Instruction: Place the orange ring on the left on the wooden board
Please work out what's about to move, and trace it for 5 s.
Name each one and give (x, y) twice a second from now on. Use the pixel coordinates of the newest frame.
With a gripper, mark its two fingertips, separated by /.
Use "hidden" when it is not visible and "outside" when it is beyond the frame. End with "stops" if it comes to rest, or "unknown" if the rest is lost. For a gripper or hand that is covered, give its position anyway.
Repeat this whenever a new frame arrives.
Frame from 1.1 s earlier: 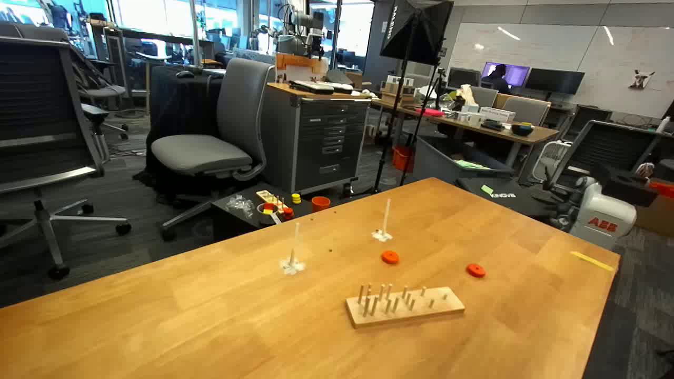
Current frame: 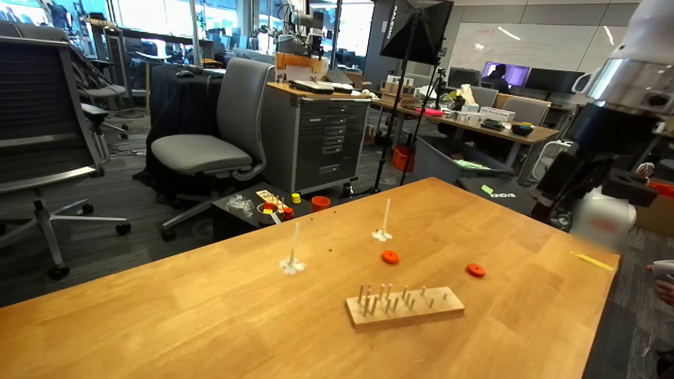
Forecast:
gripper: (565, 209)/(539, 218) (533, 225)/(504, 234) (484, 222)/(455, 230) (424, 228)/(392, 234) (413, 241)/(380, 246) (409, 238)/(375, 243) (408, 250)/(375, 255) (408, 252)/(375, 258) (404, 257)/(379, 262) (399, 256)/(384, 259) (408, 264)/(393, 268)

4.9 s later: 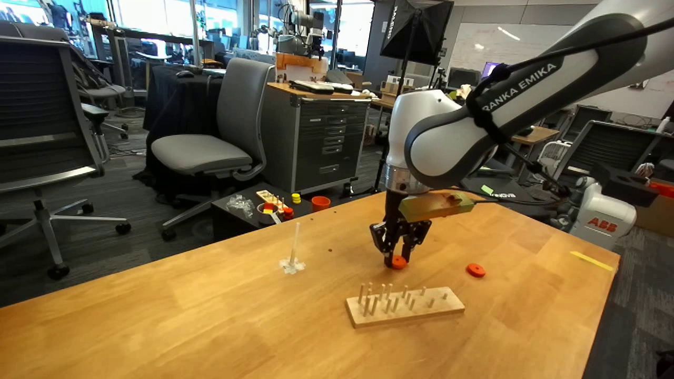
orange ring: (398, 262) (413, 257) (444, 264) (462, 287) (454, 289) (445, 296) (440, 296) (435, 298) (435, 303) stops
gripper: (404, 261)/(389, 265) (418, 255)/(403, 259) (449, 262)/(434, 268) (467, 284)/(451, 292) (458, 286)/(444, 294) (449, 293)/(435, 301) (443, 292)/(430, 300) (439, 294)/(425, 303) (439, 299)/(426, 308) (443, 296)/(422, 310) (445, 257)/(416, 272)

